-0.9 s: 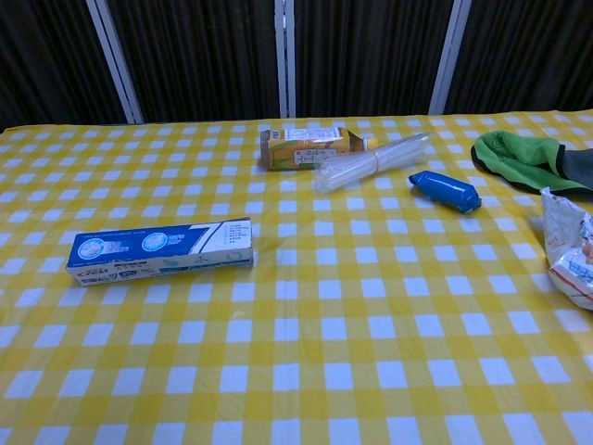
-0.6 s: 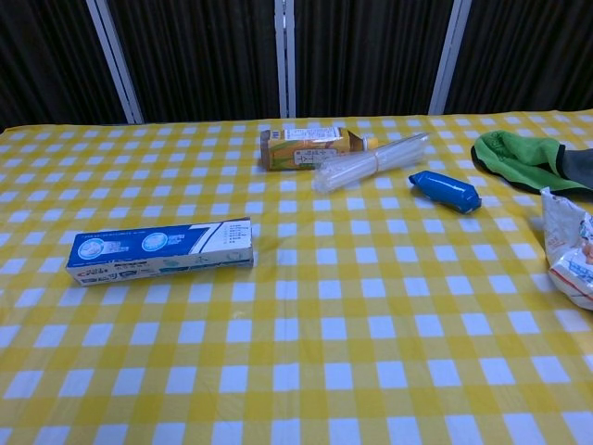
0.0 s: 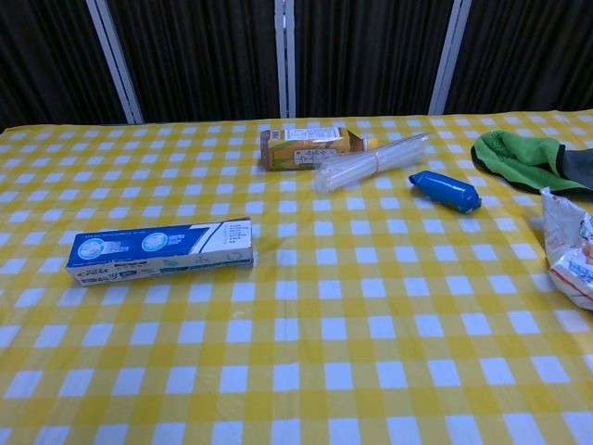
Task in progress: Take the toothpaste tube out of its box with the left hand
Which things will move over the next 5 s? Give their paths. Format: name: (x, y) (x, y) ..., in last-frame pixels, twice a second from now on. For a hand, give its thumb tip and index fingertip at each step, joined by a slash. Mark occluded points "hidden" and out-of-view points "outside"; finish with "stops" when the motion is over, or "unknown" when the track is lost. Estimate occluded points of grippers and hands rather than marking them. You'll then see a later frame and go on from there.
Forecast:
blue and white toothpaste box: (161, 251) (161, 251) (161, 251) (161, 251) (162, 248) (156, 220) (141, 162) (122, 87) (140, 41) (120, 81) (167, 181)
blue and white toothpaste tube: hidden hidden hidden hidden hidden hidden hidden (174, 128) (276, 176) (269, 185) (266, 189)
five-fingered robot hand: outside outside (57, 264)/(103, 185) (89, 278)/(129, 210) (119, 274)/(147, 225) (118, 239)/(141, 197) (93, 175)/(125, 137) (61, 79)/(105, 53) (66, 20)/(110, 9) (62, 85)/(104, 52) (75, 179)/(121, 102)

